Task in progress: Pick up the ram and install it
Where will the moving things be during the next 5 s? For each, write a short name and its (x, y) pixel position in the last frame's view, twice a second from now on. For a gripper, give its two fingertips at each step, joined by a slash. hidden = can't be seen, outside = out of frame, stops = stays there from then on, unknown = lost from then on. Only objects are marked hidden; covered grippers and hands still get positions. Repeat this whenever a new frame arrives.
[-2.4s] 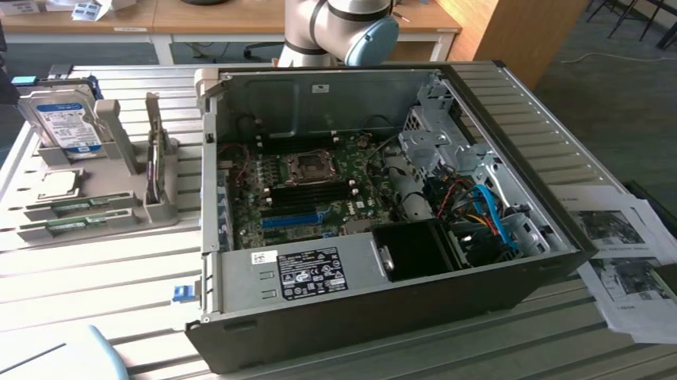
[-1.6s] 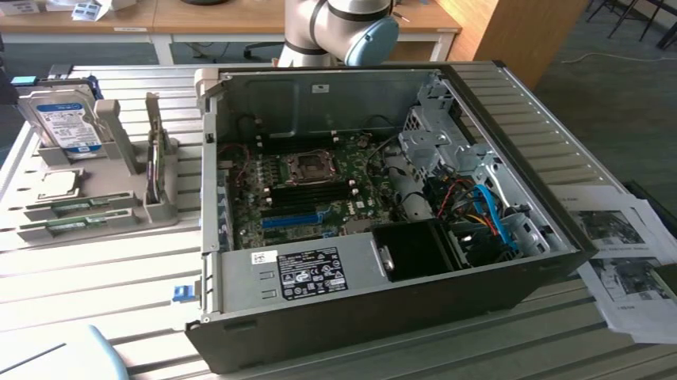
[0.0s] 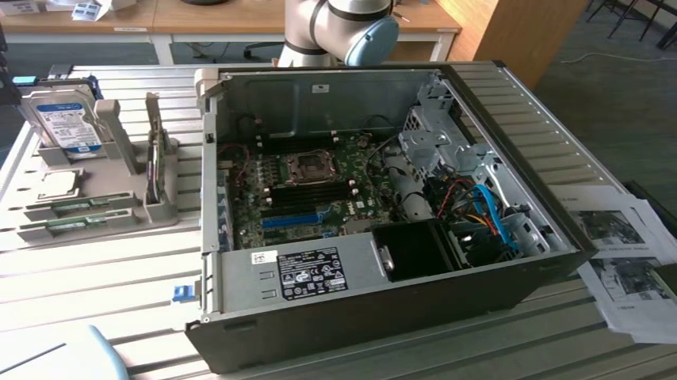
black two-finger gripper: (10, 103)/(18, 92) (12, 107)/(21, 94) (14, 111)/(22, 98) (15, 115)/(24, 102) (17, 118)/(25, 106) (17, 120)/(26, 108) stops

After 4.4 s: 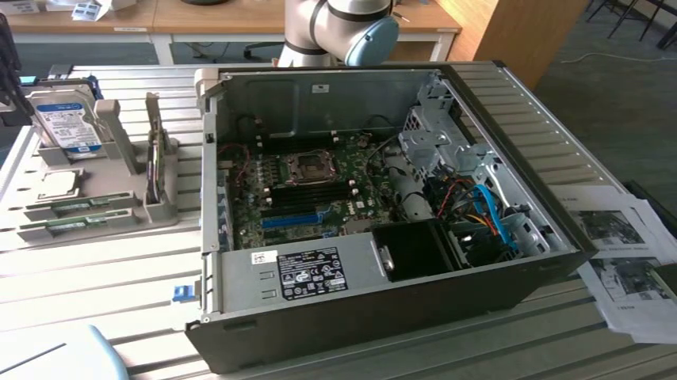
black two-finger gripper: (19, 125)/(27, 112) (19, 125)/(27, 112) (19, 125)/(28, 113) (20, 127)/(29, 114) (24, 131)/(32, 118) (27, 136)/(35, 123) (30, 140)/(38, 127) (33, 146)/(42, 132) (36, 150)/(44, 136) (39, 153)/(47, 139) (42, 158)/(50, 144)

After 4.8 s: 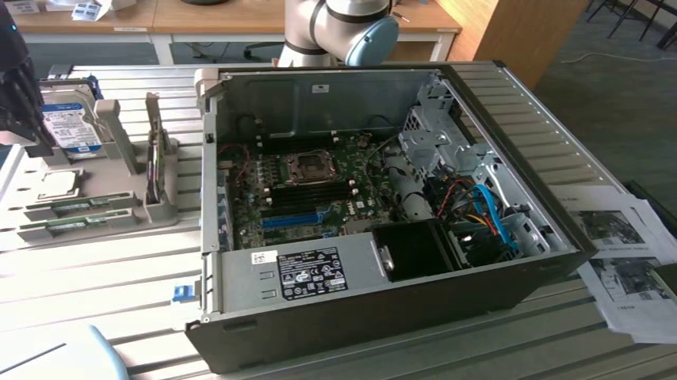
black two-finger gripper: (40, 155)/(49, 141) (45, 161)/(53, 147) (49, 167)/(58, 153) (53, 172)/(61, 157) (55, 175)/(63, 160) (57, 177)/(65, 163) (59, 181)/(67, 166) (61, 184)/(69, 169) (63, 187)/(71, 172) stops

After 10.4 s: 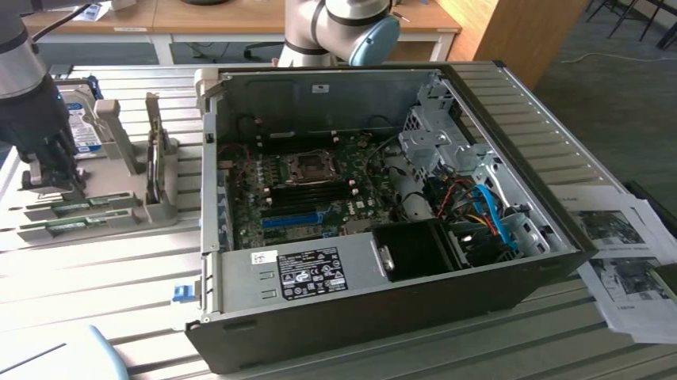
black two-finger gripper: (73, 198)/(79, 184) (75, 200)/(81, 186) (76, 202)/(82, 187) (78, 203)/(83, 189) (79, 205)/(85, 191) (80, 206)/(86, 193) (81, 208)/(86, 194) stops

